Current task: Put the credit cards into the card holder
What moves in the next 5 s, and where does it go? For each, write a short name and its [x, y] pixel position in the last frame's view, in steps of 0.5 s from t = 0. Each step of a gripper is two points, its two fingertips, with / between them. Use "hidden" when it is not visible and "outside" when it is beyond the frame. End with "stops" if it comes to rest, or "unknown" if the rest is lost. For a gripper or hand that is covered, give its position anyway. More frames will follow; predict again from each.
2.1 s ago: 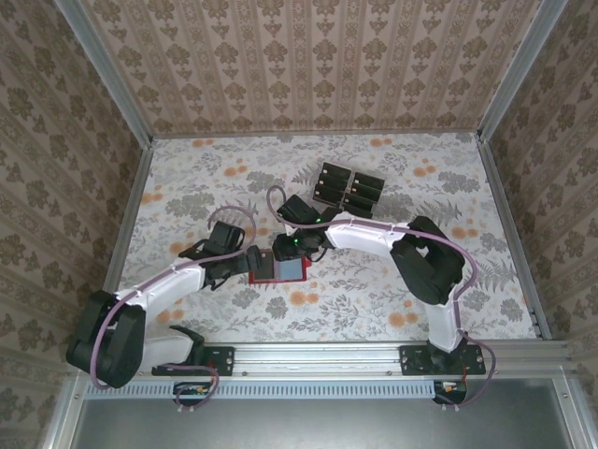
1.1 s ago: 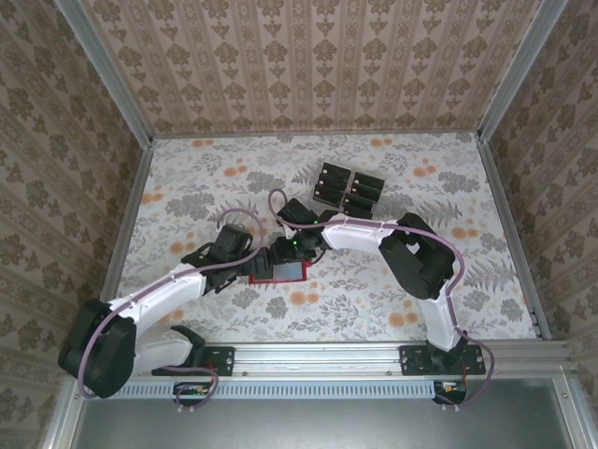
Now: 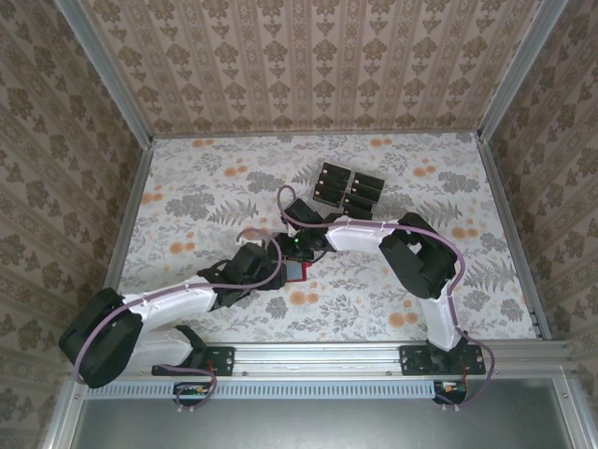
robot's left gripper: [248, 270]/[279, 270] [242, 271]/[274, 270] [242, 271]/[273, 269] [242, 271]/[273, 269] [242, 271]/[273, 269] [228, 272]/[260, 266] [215, 274]/[247, 264] [213, 274]/[245, 264] [216, 265]/[248, 257] [220, 263]/[252, 255] [221, 263]/[253, 255]
robot's right gripper: [271, 257]/[286, 259] [279, 257]/[294, 260] [282, 256]/[298, 260] [278, 255]/[293, 258] [276, 258]/[291, 261] [264, 257]/[280, 259] [252, 259]/[268, 261] [254, 244]/[269, 245] [325, 206]/[340, 201] [353, 210]/[363, 202] [356, 212]/[366, 204]

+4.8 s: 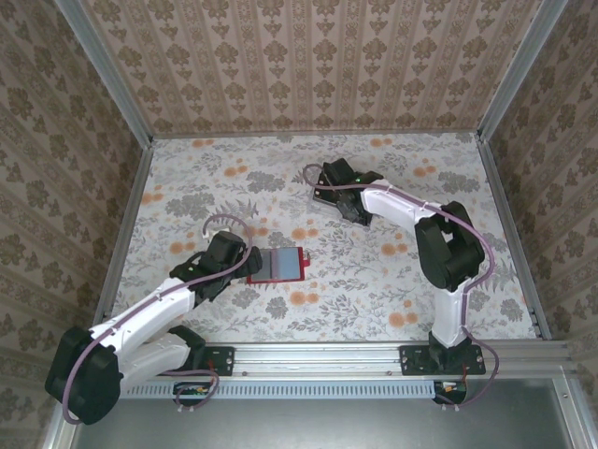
black credit card: [357, 216] [357, 215] [352, 216] [345, 216] [325, 228] [304, 241] [283, 253] [279, 257] [291, 258] stops
clear stand with black cards: [348, 193] [348, 193] [352, 190] [357, 186] stops
robot's right gripper: [356, 210]/[367, 202] [357, 214]/[365, 208] [358, 211]/[361, 208] [357, 212]/[357, 211] [351, 205]/[351, 204] [313, 212]/[313, 212] [287, 255]/[288, 255] [283, 260]/[284, 260] [296, 260]/[296, 260] stops

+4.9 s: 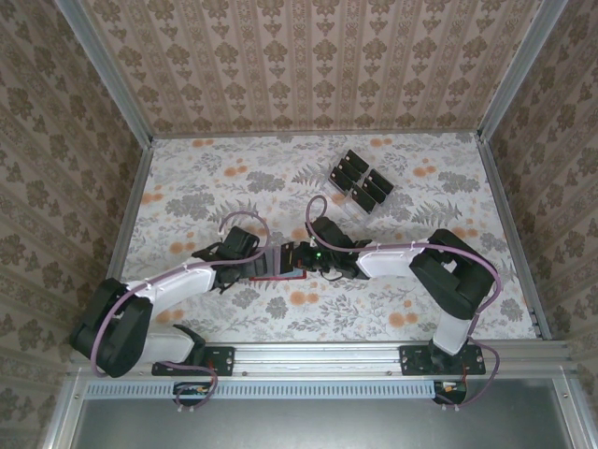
black credit card: [288, 258] [285, 254] [282, 251] [282, 254] [281, 256] [280, 261] [278, 263] [272, 264] [268, 263] stops
robot's left gripper: [225, 266]/[257, 262] [222, 268]/[254, 264] [221, 270]/[253, 265] [221, 270]/[253, 265] [221, 270]/[253, 265] [221, 270]/[253, 265] [221, 270]/[253, 265] [221, 270]/[253, 265] [221, 270]/[253, 265] [212, 265]/[244, 257] [206, 270]/[238, 260]
robot's right gripper: [292, 259]/[292, 259] [292, 258]/[292, 259] [288, 254]/[289, 254] [287, 255]/[288, 255] [287, 260]/[287, 260] [285, 263]/[286, 264] [285, 267]/[285, 267] [279, 267]/[279, 267] [272, 266]/[273, 266] [269, 265]/[281, 266] [277, 260]/[280, 260]

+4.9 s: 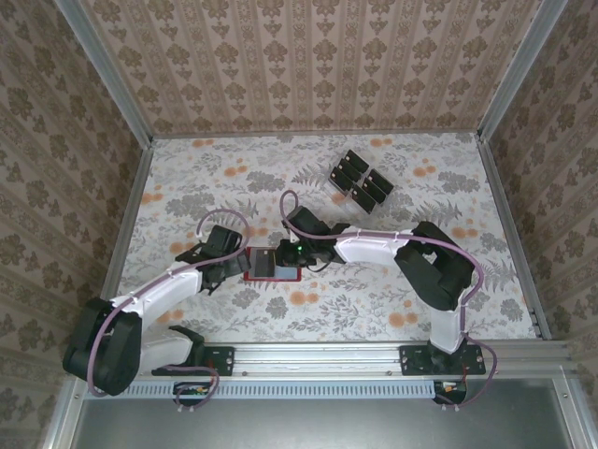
red card holder: [273, 264] [272, 263] [271, 263] [271, 263] [271, 263] [272, 263] [280, 260] [287, 258] stops
robot's right gripper: [277, 261]/[281, 261] [277, 264]/[280, 264] [271, 262]/[274, 262] [265, 263]/[268, 263] [262, 263]/[268, 263] [268, 262]/[271, 262] [282, 264]/[284, 264] [288, 259]/[290, 259] [286, 250]/[286, 250] [285, 251]/[285, 251] [280, 250]/[280, 250]

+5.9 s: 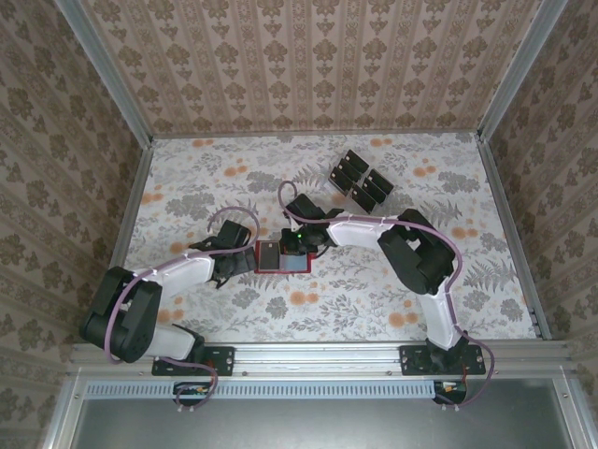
robot's left gripper: [216, 269]/[247, 260] [216, 269]/[247, 260] [216, 269]/[247, 261] [209, 256]/[240, 245] [216, 257]/[246, 246] [230, 263]/[260, 256] [234, 263]/[265, 257] [240, 266]/[271, 262] [243, 262]/[274, 260] [236, 261]/[268, 257] [236, 262]/[267, 258]
robot's right gripper: [283, 250]/[284, 250] [278, 250]/[278, 250] [272, 252]/[272, 252] [270, 239]/[280, 238] [282, 250]/[296, 247] [286, 252]/[301, 248] [280, 251]/[295, 248] [274, 248]/[289, 250] [275, 248]/[290, 250] [279, 241]/[295, 240] [276, 246]/[291, 245]

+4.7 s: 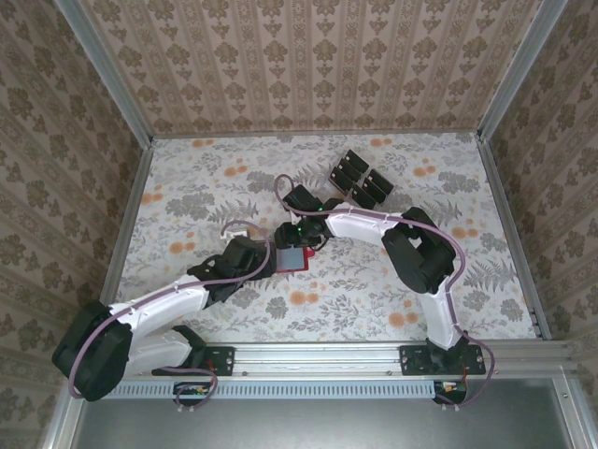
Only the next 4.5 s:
robot's left gripper: [236, 261]/[267, 257] [237, 262]/[269, 259] [243, 261]/[274, 258] [249, 259]/[280, 257] [248, 259]/[279, 258] [248, 259]/[279, 257] [248, 259]/[279, 257] [248, 258]/[279, 256] [245, 262]/[276, 260] [244, 262]/[275, 260]
robot's right gripper: [280, 244]/[296, 242] [273, 246]/[288, 246] [271, 246]/[286, 246] [271, 246]/[285, 247] [277, 244]/[292, 246] [281, 245]/[295, 248] [278, 246]/[292, 250] [271, 245]/[285, 249] stops

